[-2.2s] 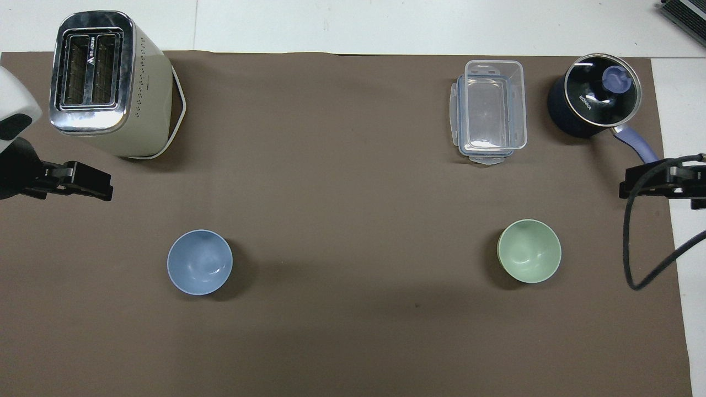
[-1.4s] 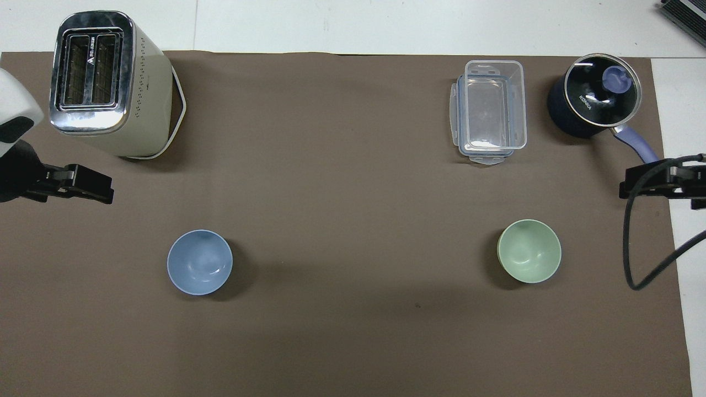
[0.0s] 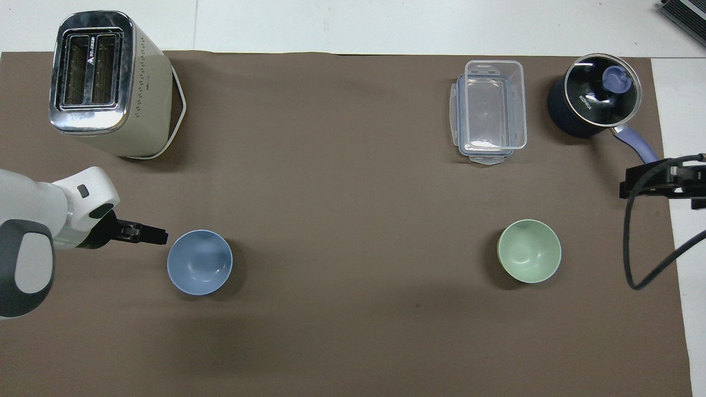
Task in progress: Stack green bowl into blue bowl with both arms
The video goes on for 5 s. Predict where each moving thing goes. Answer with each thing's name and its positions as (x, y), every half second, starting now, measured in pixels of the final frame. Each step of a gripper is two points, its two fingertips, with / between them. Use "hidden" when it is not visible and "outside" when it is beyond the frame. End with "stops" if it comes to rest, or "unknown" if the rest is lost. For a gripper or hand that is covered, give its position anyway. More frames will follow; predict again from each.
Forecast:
blue bowl: (200, 262) (200, 262) (200, 261) (200, 250) (193, 240) (225, 237) (326, 259) (336, 264) stops
robot's left gripper: (163, 238)/(123, 232) (195, 254)/(159, 250) (194, 259)/(181, 257) (176, 247)/(174, 247) (183, 238)/(181, 238) (240, 240)/(238, 240) (303, 259)/(301, 259) (318, 259)/(308, 259) (291, 217)/(252, 222) (203, 186)/(160, 196) (128, 174)/(73, 178)
robot's right gripper: (693, 202)/(624, 192) (694, 202)/(626, 192) (693, 202)/(625, 192) (691, 196)/(623, 187) (690, 193)/(623, 183) (690, 192)/(622, 182) (690, 191)/(622, 182) (689, 191)/(622, 181) (683, 195)/(618, 186) (644, 207)/(590, 203) (591, 233)/(548, 230)

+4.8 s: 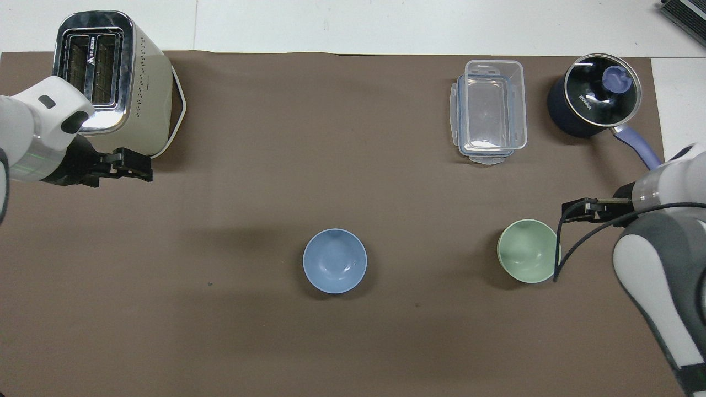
green bowl: (529, 250) (529, 250) (529, 250) (529, 250) (526, 247) (517, 241) (430, 243) (346, 257) (335, 258) stops
robot's left gripper: (147, 176)/(97, 182) (104, 177)/(43, 179) (92, 178)/(31, 181) stops
robot's right gripper: (609, 224)/(562, 221) (575, 246)/(535, 243) (565, 249)/(537, 248) (564, 246)/(541, 245) (554, 248)/(548, 248) (542, 241)/(539, 241) (445, 245)/(443, 245) (377, 259)/(375, 259) (369, 260)/(367, 260) (371, 262)/(364, 262) (383, 255)/(351, 253)

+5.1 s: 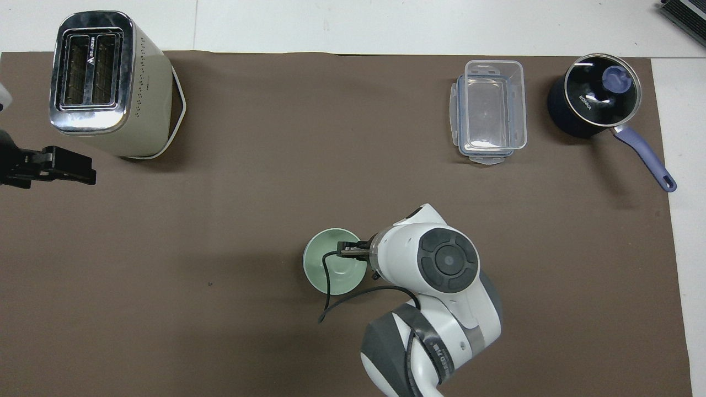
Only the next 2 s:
robot's right gripper: (387, 254)/(352, 251) (489, 226)/(442, 218) (625, 186)/(568, 174) (680, 178)/(614, 164) (682, 177)/(615, 168)

